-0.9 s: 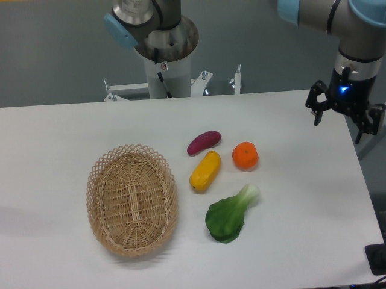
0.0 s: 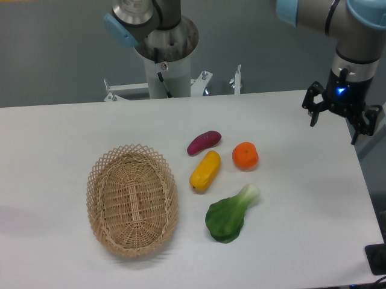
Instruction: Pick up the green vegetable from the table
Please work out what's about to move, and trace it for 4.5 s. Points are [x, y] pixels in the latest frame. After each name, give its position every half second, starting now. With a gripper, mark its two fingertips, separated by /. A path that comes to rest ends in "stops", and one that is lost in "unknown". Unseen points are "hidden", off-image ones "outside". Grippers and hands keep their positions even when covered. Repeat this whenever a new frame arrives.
green bok choy: [230, 215] [230, 215] [230, 215] [230, 215] [230, 215] [230, 215] [230, 215] [233, 217] [247, 222] [274, 228]
gripper: [351, 141]/[314, 125] [348, 144]/[311, 128] [335, 164]/[298, 148] [302, 193]/[267, 181] [274, 194]/[246, 176] [261, 197]/[235, 178] [259, 203]/[234, 185] [253, 201]/[243, 194] [265, 200]/[255, 195] [294, 206]/[281, 201]

